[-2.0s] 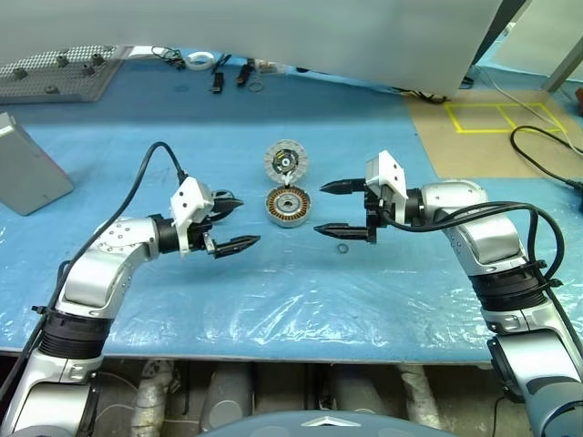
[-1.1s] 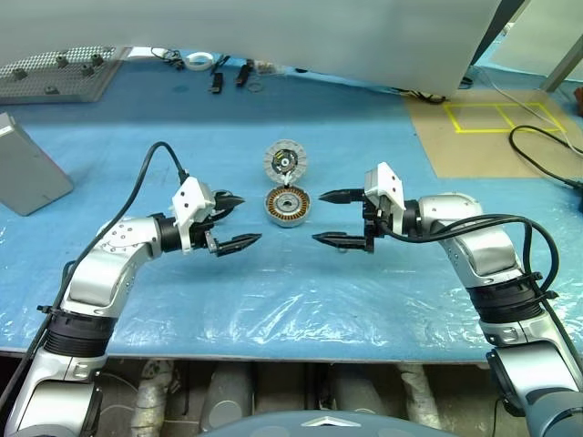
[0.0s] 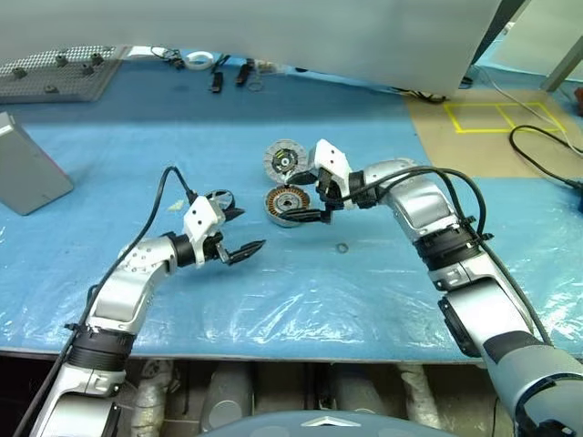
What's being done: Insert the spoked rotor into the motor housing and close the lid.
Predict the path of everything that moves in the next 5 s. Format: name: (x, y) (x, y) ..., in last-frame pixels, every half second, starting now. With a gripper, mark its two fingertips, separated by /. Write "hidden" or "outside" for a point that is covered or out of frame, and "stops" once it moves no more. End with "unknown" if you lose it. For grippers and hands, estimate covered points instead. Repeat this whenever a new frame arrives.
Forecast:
motor housing with copper coils: (288, 206) (285, 205) (283, 204) (283, 204) (283, 204) (283, 205) (287, 228) (290, 250) (288, 257) (284, 259) (277, 263)
round gray lid with circuit board: (286, 161) (284, 160) (285, 158) (284, 158) (284, 158) (281, 159) (281, 181) (285, 200) (282, 207) (278, 209) (271, 209)
left gripper: (246, 211)/(266, 240) (245, 214)/(268, 242) (243, 217)/(268, 244) (239, 218)/(264, 245) (237, 220)/(261, 249) (240, 221)/(264, 248) (240, 220)/(264, 249) (242, 233)/(266, 263) (242, 233)/(266, 263) (243, 232)/(266, 262) (244, 229)/(267, 260)
right gripper: (286, 180)/(278, 216) (292, 201)/(287, 231) (281, 199)/(281, 230) (281, 199)/(280, 231) (283, 200)/(280, 231) (285, 206)/(285, 224) (293, 229)/(294, 248) (297, 251)/(298, 270) (293, 257)/(294, 278) (287, 259)/(288, 282) (278, 259)/(283, 290)

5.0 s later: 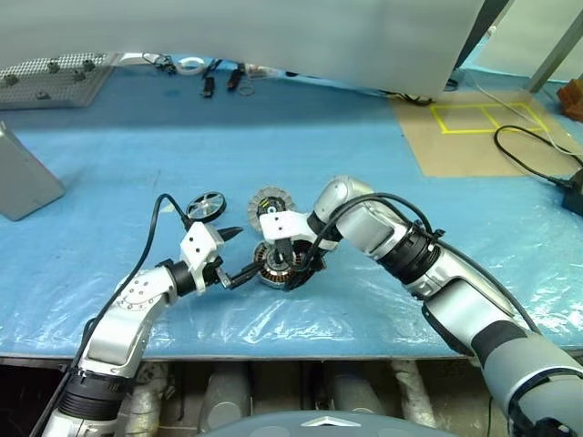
small metal ring: (332, 249) (335, 248) (334, 248) (335, 248) (335, 249) (334, 249) (334, 249) (335, 249) (335, 247) (333, 236) (319, 225)
left gripper: (244, 229)/(267, 260) (248, 229)/(269, 261) (246, 221)/(265, 254) (244, 223)/(262, 258) (242, 229)/(262, 263) (242, 229)/(262, 264) (242, 230)/(262, 265) (243, 234)/(262, 269) stops
right gripper: (278, 259)/(283, 290) (282, 221)/(292, 254) (331, 215)/(321, 233) (342, 225)/(323, 243) (346, 237)/(329, 255) (343, 237)/(326, 258) (339, 238)/(323, 260) (340, 244)/(327, 263) (337, 240)/(326, 256) (334, 231)/(326, 242) (319, 219)/(313, 230)

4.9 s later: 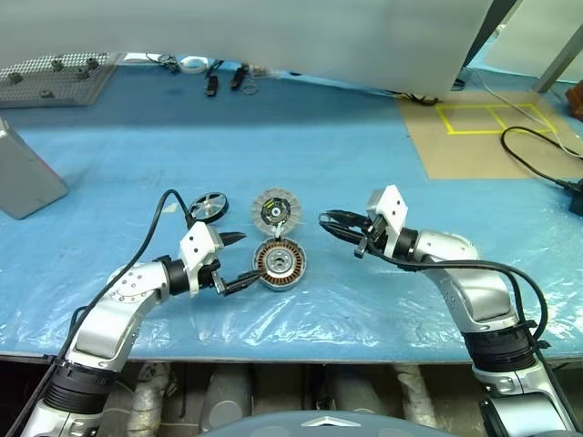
small metal ring: (325, 218) (293, 251) (284, 257) (280, 259) stops
left gripper: (247, 235)/(265, 270) (245, 239)/(263, 278) (248, 242)/(267, 280) (249, 242)/(269, 280) (250, 241)/(269, 280) (250, 241)/(269, 279) (248, 241)/(268, 279) (253, 240)/(272, 279) stops
right gripper: (325, 213)/(319, 223) (292, 244)/(291, 258) (282, 251)/(282, 263) (279, 252)/(280, 264) (278, 251)/(278, 264) (278, 249)/(279, 269) (289, 239)/(288, 262) (276, 248)/(276, 252) stops

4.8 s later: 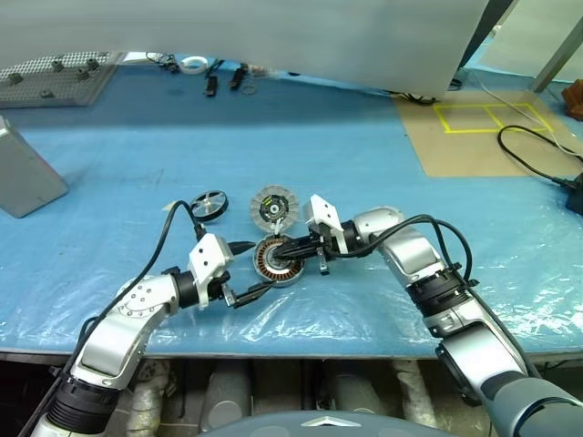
round gray lid with circuit board: (275, 208) (275, 208) (275, 208) (275, 208) (276, 208) (277, 208) (277, 209) (277, 209) (279, 209) (283, 209) (288, 209)
small metal ring: (279, 258) (279, 258) (279, 258) (280, 258) (280, 258) (281, 258) (281, 259) (281, 259) (283, 259) (287, 259) (290, 259)
spoked rotor: (210, 206) (210, 206) (210, 206) (210, 206) (210, 206) (210, 206) (210, 206) (210, 206) (211, 204) (216, 204) (224, 203)
left gripper: (256, 244)/(276, 281) (257, 243)/(276, 281) (258, 241)/(277, 280) (257, 238)/(276, 277) (219, 197)/(234, 225) (195, 174)/(201, 186) (203, 179)/(204, 192) (209, 183)/(207, 197) (211, 188)/(207, 201) (214, 193)/(208, 205) (219, 195)/(213, 208)
right gripper: (272, 252)/(273, 257) (273, 244)/(273, 249) (273, 236)/(273, 240) (274, 227)/(274, 232) (281, 216)/(281, 221) (289, 210)/(289, 215) (293, 221)/(292, 225) (296, 230)/(295, 234) (301, 235)/(300, 239) (305, 238)/(304, 242) (309, 241)/(308, 245)

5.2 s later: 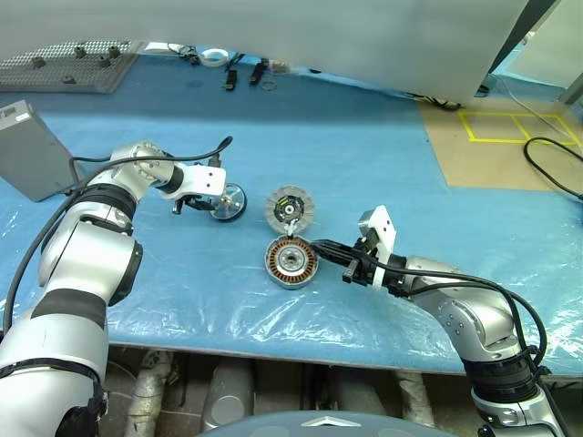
spoked rotor: (227, 202) (226, 202) (226, 200) (222, 199) (224, 199) (236, 202) (268, 216) (277, 235) (277, 246) (281, 250) (282, 251)
left gripper: (221, 196)/(216, 208) (221, 190)/(217, 210) (229, 193)/(220, 210) (229, 195)/(219, 210) (230, 194)/(220, 210) (239, 194)/(231, 213) (267, 209)/(260, 233) (275, 224)/(267, 250) (276, 233)/(265, 259) (280, 237)/(270, 265) (282, 238)/(271, 264)
right gripper: (311, 242)/(310, 246) (311, 242)/(310, 246) (312, 248)/(312, 251) (315, 250)/(314, 254) (315, 249)/(314, 253) (313, 239)/(312, 242) (318, 234)/(318, 238) (320, 239)/(320, 243) (317, 245)/(317, 249) (315, 246)/(315, 250) (316, 250)/(316, 254)

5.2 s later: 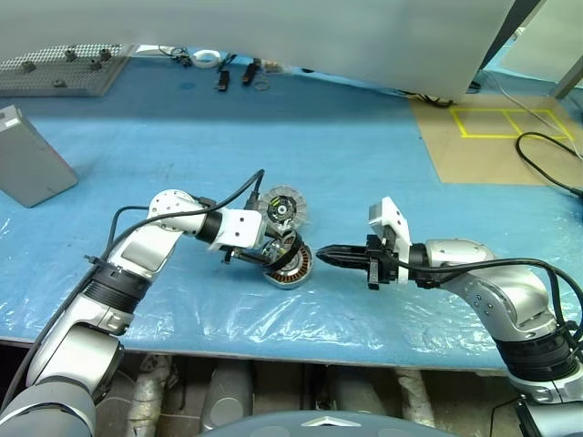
left gripper: (282, 238)/(271, 263) (281, 237)/(270, 263) (279, 237)/(267, 262) (279, 236)/(267, 260) (282, 233)/(271, 257) (282, 235)/(270, 260) (280, 236)/(267, 263) (285, 230)/(270, 265) (282, 219)/(275, 254) (260, 230)/(268, 263) (269, 235)/(281, 267)
right gripper: (316, 252)/(316, 256) (323, 259)/(323, 263) (330, 265)/(330, 269) (334, 268)/(334, 272) (334, 269)/(334, 273) (338, 273)/(338, 276) (339, 274)/(339, 278) (338, 274)/(338, 277) (334, 266)/(334, 269) (321, 234)/(321, 238) (298, 239)/(298, 243)

